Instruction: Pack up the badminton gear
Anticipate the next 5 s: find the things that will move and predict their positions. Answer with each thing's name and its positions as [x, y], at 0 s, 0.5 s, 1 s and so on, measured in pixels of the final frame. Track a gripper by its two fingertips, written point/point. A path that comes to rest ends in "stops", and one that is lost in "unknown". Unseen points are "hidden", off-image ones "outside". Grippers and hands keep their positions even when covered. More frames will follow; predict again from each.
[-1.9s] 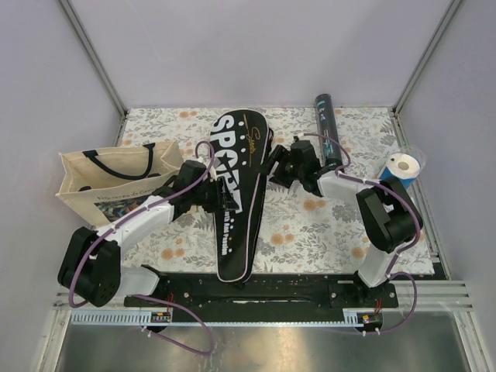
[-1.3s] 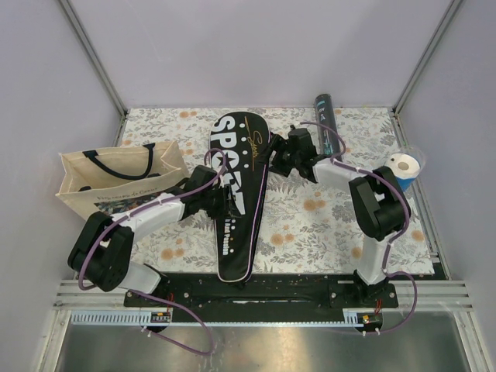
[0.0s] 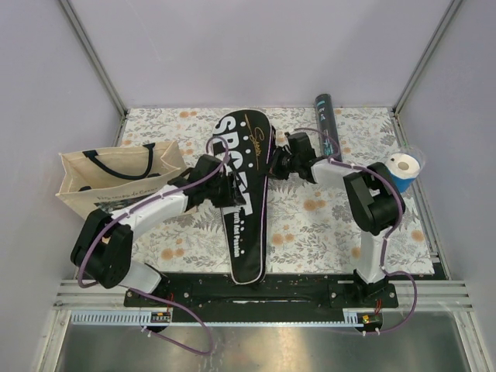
black badminton racket bag: [245, 184] [282, 146] [292, 166] [298, 182] [301, 185] [305, 192] [309, 196] [312, 199] stops
robot's left gripper: [236, 204]/[244, 202] [216, 128]/[231, 123] [207, 114]/[222, 105] [213, 123]/[226, 113] [219, 132]/[230, 122] [229, 133]/[229, 133] [226, 139]/[226, 139] [224, 146]/[224, 146] [224, 149]/[224, 149] stops
robot's right gripper: [260, 173]/[260, 173] [283, 137]/[283, 137] [298, 170]/[298, 170] [294, 179]/[295, 179] [294, 183]/[294, 183] [297, 186]/[297, 186] [288, 187]/[313, 174] [280, 171]/[306, 164] [247, 177]/[263, 169] [235, 175]/[241, 171] [229, 179]/[234, 177]

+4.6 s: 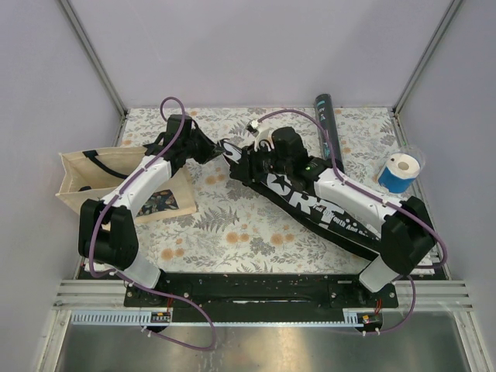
black badminton racket bag: [311, 201] [311, 201] [311, 202] [311, 203] [310, 204] [309, 204] [308, 204] [308, 203] [297, 191] [278, 174] [274, 167]
robot's left gripper: [223, 151]/[223, 151] [223, 151]/[223, 151] [223, 152]/[223, 152] [223, 153]/[223, 153] [223, 155]/[223, 155] [224, 154]/[224, 154] [224, 154]/[224, 154] [224, 153]/[224, 153] [219, 137]/[219, 137] [203, 123]/[203, 123] [190, 118]/[190, 118]
robot's right gripper: [231, 176]/[237, 171] [235, 178]/[238, 177] [253, 159]/[253, 159] [256, 160]/[268, 156] [235, 189]/[246, 189] [229, 175]/[237, 177] [232, 169]/[236, 170] [244, 179]/[244, 179] [278, 205]/[278, 205] [326, 222]/[326, 222] [359, 227]/[359, 227]

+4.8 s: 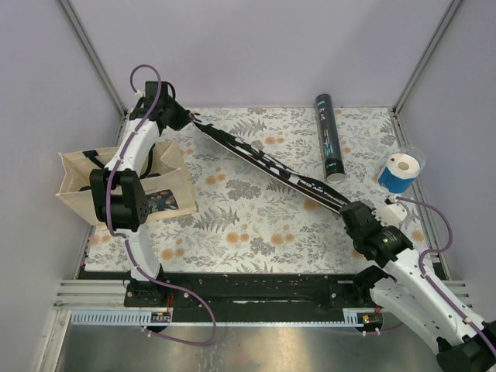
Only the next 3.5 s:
black badminton racket bag: [274, 167] [274, 165] [270, 166] [266, 168] stops
robot's left gripper: [190, 118]/[190, 118] [192, 112]/[192, 112] [200, 95]/[200, 95] [199, 93]/[206, 81] [200, 92]/[217, 82] [215, 149]/[233, 153] [211, 172]/[228, 183] [209, 173]/[227, 183]
robot's right gripper: [357, 226]/[357, 226] [359, 227]/[359, 227] [334, 230]/[336, 231] [309, 211]/[323, 215] [302, 201]/[325, 204] [315, 199]/[338, 200] [318, 204]/[340, 203] [320, 203]/[342, 203]

